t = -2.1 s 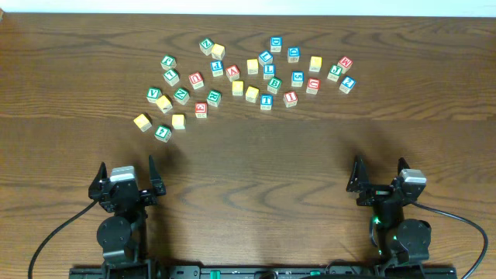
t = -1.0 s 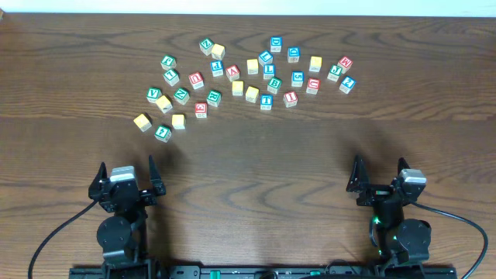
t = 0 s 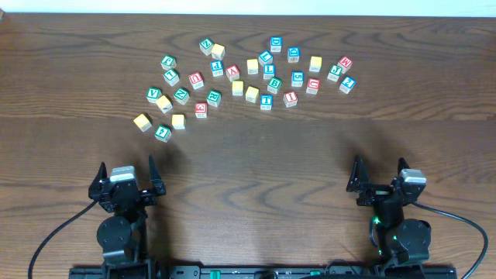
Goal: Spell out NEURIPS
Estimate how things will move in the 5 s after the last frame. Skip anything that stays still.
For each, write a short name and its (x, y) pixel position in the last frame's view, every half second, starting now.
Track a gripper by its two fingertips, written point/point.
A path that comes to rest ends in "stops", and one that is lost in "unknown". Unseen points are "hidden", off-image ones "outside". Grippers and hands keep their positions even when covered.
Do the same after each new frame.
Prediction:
robot's left gripper: (106, 162)/(149, 158) (106, 162)/(149, 158) (113, 162)/(154, 158) (113, 119)/(155, 118) (120, 97)/(160, 96) (124, 106)/(164, 103) (121, 100)/(159, 95) (126, 83)/(167, 75) (149, 74)/(185, 62) (174, 95)/(198, 79) (176, 92)/(193, 79)
robot's right gripper: (358, 156)/(398, 158) (358, 156)/(398, 158) (358, 156)/(398, 158) (358, 156)/(398, 158) (355, 157)/(396, 157) (350, 157)/(391, 154) (349, 108)/(394, 104) (335, 86)/(376, 81) (333, 68)/(374, 62) (330, 71)/(370, 65) (330, 74)/(370, 67)

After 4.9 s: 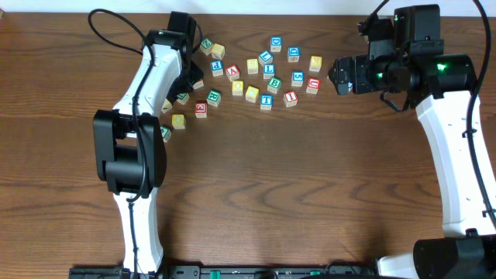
green N block: (181, 96) (181, 96) (182, 97) hidden hidden (223, 125) (235, 134) stops
robot's left gripper: (176, 95)/(193, 81) (175, 101)/(191, 87) (178, 100)/(188, 92) (179, 99)/(187, 94) (185, 83)/(196, 81) (223, 124)/(234, 126) (233, 136)/(243, 137) (235, 133)/(245, 134) (232, 134)/(247, 136) (223, 103)/(244, 105) (179, 95)/(201, 92)

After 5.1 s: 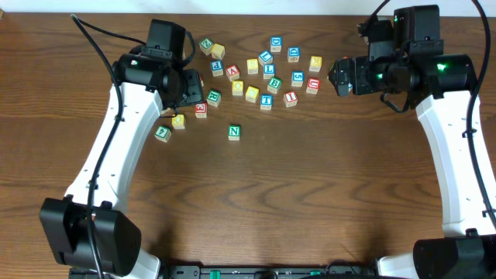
red E block: (201, 110) (201, 110) (201, 110) (201, 110) (201, 110) (200, 111) (200, 112) (200, 121) (202, 129) stops
robot's left gripper: (177, 95)/(199, 92) (178, 91)/(199, 88) (179, 92)/(200, 88) (185, 108)/(204, 104) (186, 107)/(205, 104) (193, 112)/(211, 110) (195, 110)/(210, 108) (194, 118)/(206, 118) (201, 132)/(212, 127) (197, 129)/(215, 122) (204, 120)/(206, 120)
robot's right gripper: (330, 75)/(370, 69) (329, 75)/(369, 70) (316, 80)/(353, 74) (312, 79)/(349, 74) stops

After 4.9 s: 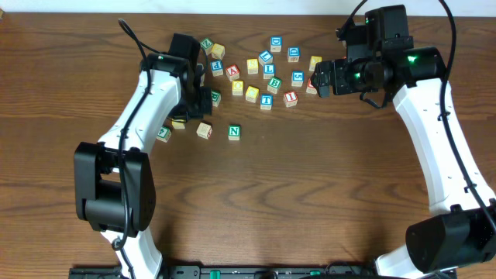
robot's left gripper: (202, 114)/(204, 114) (206, 126)/(207, 126) (202, 125)/(204, 125) (203, 126)/(204, 126) (202, 126)/(204, 126) (201, 126)/(203, 126) (202, 127)/(203, 127) (201, 127)/(202, 127) (179, 134)/(180, 134) (182, 129)/(183, 129) (201, 125)/(202, 125)

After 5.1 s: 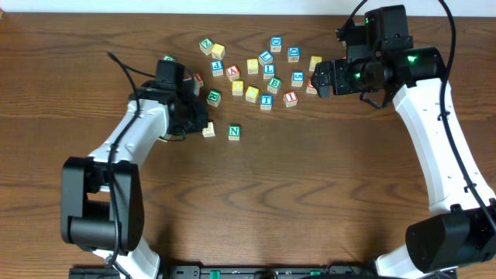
red E block: (208, 129) (208, 129) (205, 129) (205, 130) (209, 130) (211, 132) (213, 134) (215, 136) (214, 137) (212, 136) hidden
robot's left gripper: (206, 124)/(207, 124) (209, 128)/(210, 128) (199, 134)/(200, 134) (196, 134)/(197, 134) (206, 123)/(207, 123) (222, 128)/(223, 128) (199, 122)/(215, 123) (205, 129)/(225, 132) (209, 135)/(224, 137) (213, 135)/(221, 136) (226, 110)/(234, 111)

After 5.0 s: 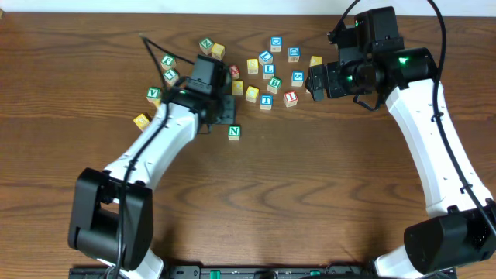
robot's left gripper: (226, 110)/(234, 111) (254, 125)/(262, 127) (248, 129)/(257, 130) (246, 131)/(256, 133) (245, 131)/(257, 133) (246, 125)/(258, 127) (198, 107)/(210, 106) (171, 112)/(182, 109) stops
robot's right gripper: (307, 84)/(345, 77) (312, 88)/(350, 81) (312, 88)/(351, 82) (312, 89)/(351, 82) (312, 89)/(351, 82) (312, 89)/(351, 82) (300, 87)/(325, 84) (269, 107)/(275, 107) (256, 120)/(256, 120) (252, 127)/(252, 127) (250, 129)/(250, 129)

